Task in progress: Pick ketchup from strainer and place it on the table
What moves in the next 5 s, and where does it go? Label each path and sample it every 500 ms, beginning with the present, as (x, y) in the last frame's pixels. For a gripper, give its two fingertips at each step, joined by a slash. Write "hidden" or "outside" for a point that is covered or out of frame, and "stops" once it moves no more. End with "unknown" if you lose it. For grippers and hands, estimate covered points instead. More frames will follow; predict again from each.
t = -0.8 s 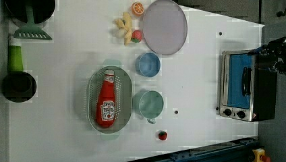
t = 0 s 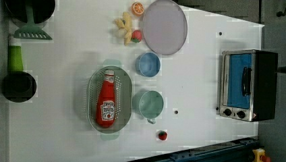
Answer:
red ketchup bottle: (106, 101) (106, 101) (106, 101) (106, 101) (106, 101) (106, 100) (106, 100) (113, 102) (129, 101) (153, 89) (190, 66)
black robot gripper: (277, 69)/(281, 71) (210, 92)/(215, 94) (145, 114)/(151, 116) (118, 118)/(124, 122) (103, 119)/(110, 122) (100, 115)/(107, 118) (98, 111)/(104, 113) (104, 112)/(110, 113) (120, 110)/(126, 112) (144, 97)/(150, 98) (182, 72)/(190, 77)

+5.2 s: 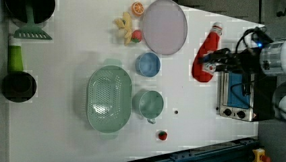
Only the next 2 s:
red ketchup bottle: (207, 55) (223, 60) (211, 71) (197, 81) (189, 85)
black robot gripper: (199, 60)/(209, 68) (218, 63)/(228, 71) (206, 73)/(215, 81) (195, 81)/(205, 90) (188, 83)/(200, 93)

